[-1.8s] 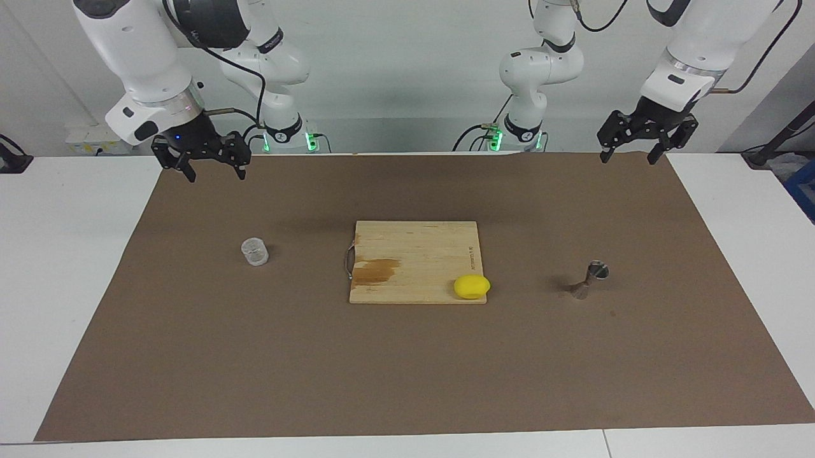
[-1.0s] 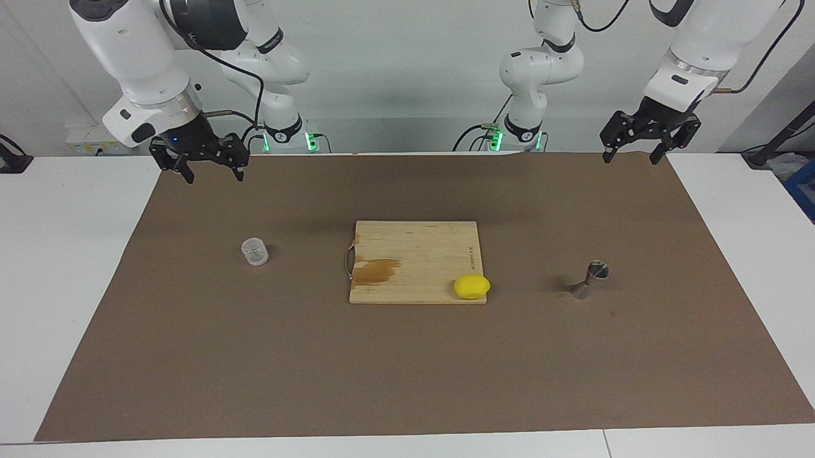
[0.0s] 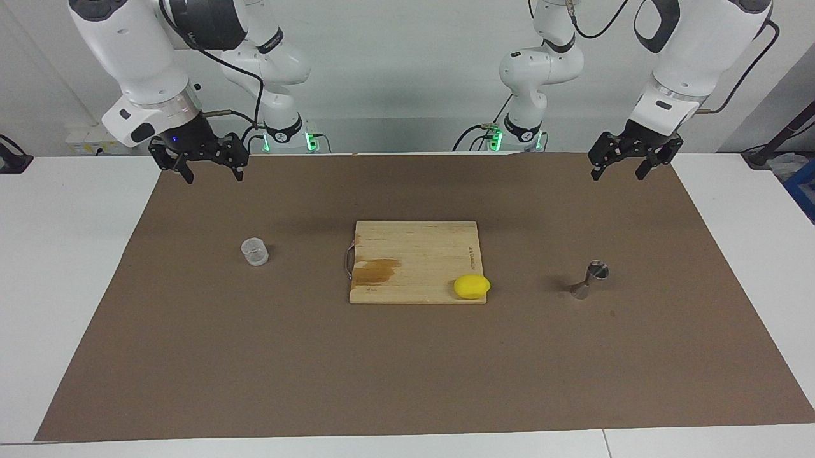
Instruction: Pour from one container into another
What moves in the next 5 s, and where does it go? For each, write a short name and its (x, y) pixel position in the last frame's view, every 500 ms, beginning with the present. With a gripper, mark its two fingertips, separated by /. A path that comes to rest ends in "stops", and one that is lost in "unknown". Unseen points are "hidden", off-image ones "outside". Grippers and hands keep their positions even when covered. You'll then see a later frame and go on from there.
metal jigger: (590, 280) (590, 280) (590, 280) (590, 280) (590, 280) (590, 280) (589, 280) (584, 279) (547, 272) (475, 262) (404, 251)
robot's left gripper: (597, 177)/(638, 176) (606, 211)/(624, 200) (624, 248)/(608, 223) (623, 270)/(597, 242) (619, 282)/(591, 253) (615, 284)/(587, 255) (610, 282)/(586, 258) (602, 280)/(587, 264) (567, 276)/(553, 257) (486, 263)/(474, 243) (409, 249)/(398, 232)

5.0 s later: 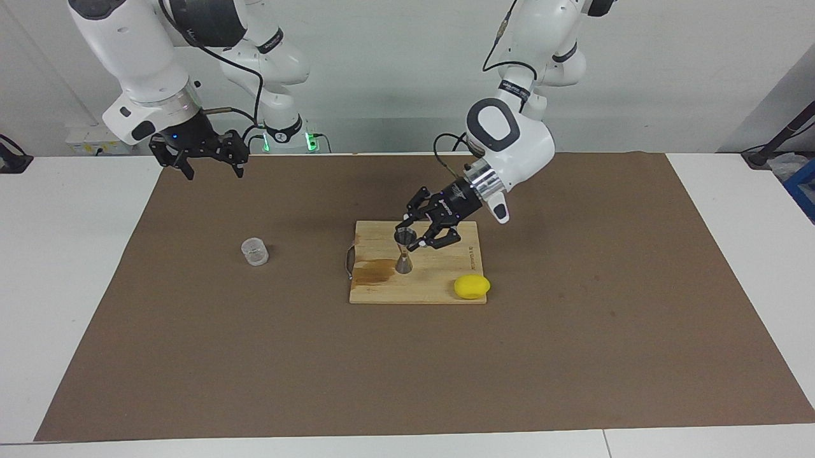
metal jigger: (405, 251) (392, 252) (384, 257) (378, 259) stops
robot's left gripper: (410, 250)/(399, 233) (392, 249)/(382, 234) (385, 258)/(376, 241) (375, 260)/(367, 243) (375, 262)/(367, 245) (378, 265)/(369, 247) (385, 269)/(371, 239) (396, 248)/(386, 217) (474, 262)/(467, 237) (558, 268)/(545, 245) (573, 258)/(581, 237)
robot's right gripper: (193, 176)/(239, 174) (196, 178)/(240, 183) (212, 180)/(243, 198) (224, 201)/(236, 226) (224, 220)/(225, 250) (239, 231)/(235, 261) (245, 240)/(239, 270) (261, 244)/(252, 273) (265, 244)/(257, 271) (265, 250)/(261, 266) (271, 247)/(266, 263)

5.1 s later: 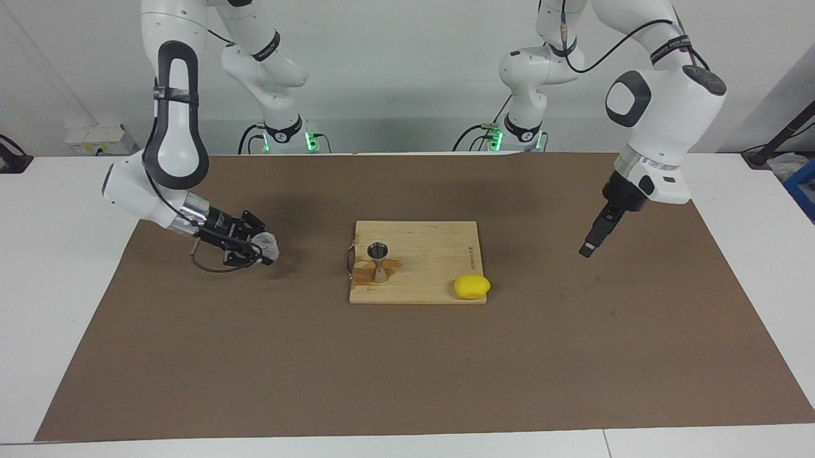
small clear cup: (265, 247) (289, 244) (322, 242) (342, 244) (352, 245) stops
robot's left gripper: (586, 254)/(598, 236) (603, 225)/(637, 219) (606, 175)/(648, 175) (613, 161)/(657, 161) (610, 171)/(653, 172) (608, 170)/(651, 171) (609, 170)/(652, 171) (609, 170)/(652, 171) (609, 170)/(652, 171) (604, 175)/(646, 175) (606, 182)/(647, 183)
robot's right gripper: (276, 246)/(272, 262) (297, 243)/(294, 261) (325, 241)/(323, 259) (341, 244)/(340, 262) (349, 245)/(350, 263) (353, 245)/(355, 262) stops

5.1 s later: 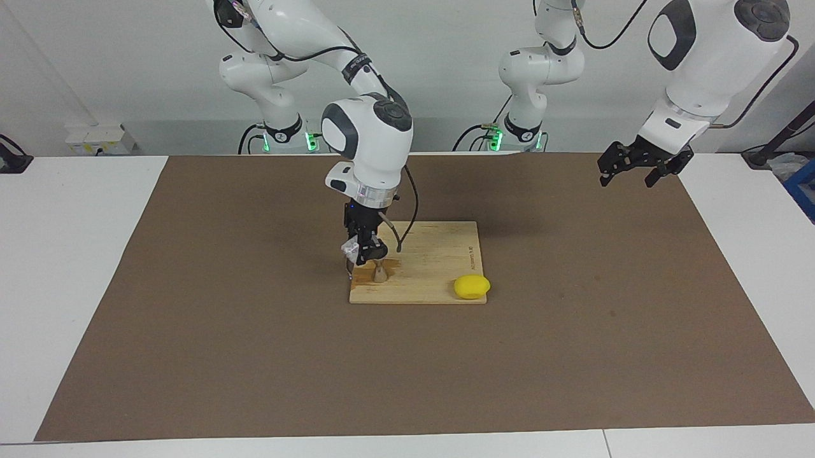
small clear cup: (358, 248) (358, 248) (355, 249) (351, 250) (340, 254) (318, 259) (281, 260) (263, 256) stops
robot's left gripper: (606, 182)/(648, 183) (614, 163)/(657, 163) stops
robot's right gripper: (351, 248)/(360, 263) (351, 248)/(359, 263) (351, 248)/(358, 264) (349, 249)/(353, 265) (340, 252)/(340, 270) (322, 258)/(317, 278) (290, 260)/(283, 278) (273, 254)/(268, 271) (269, 251)/(264, 267) (269, 243)/(260, 271) (259, 240)/(251, 269)

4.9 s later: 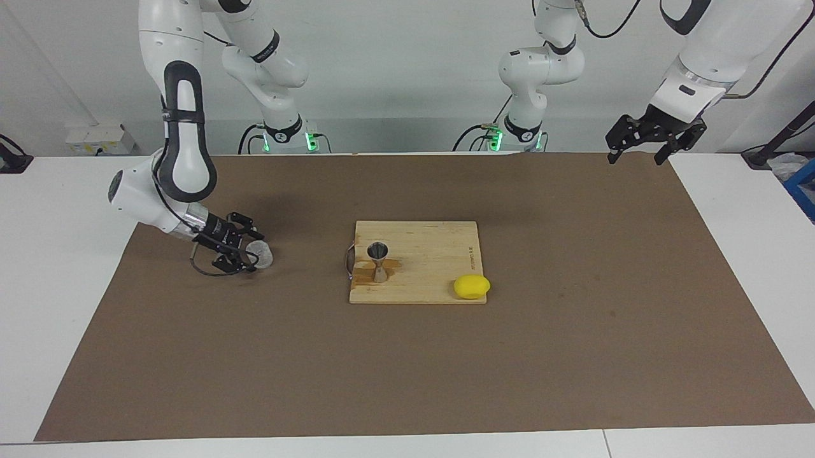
robot's right gripper: (262, 240)/(254, 269) (239, 236)/(233, 264) (222, 234)/(229, 258) (239, 237)/(264, 252) (261, 223)/(294, 233) (232, 185)/(272, 192) (215, 176)/(258, 180) (213, 175)/(257, 178) (207, 176)/(252, 177) stops

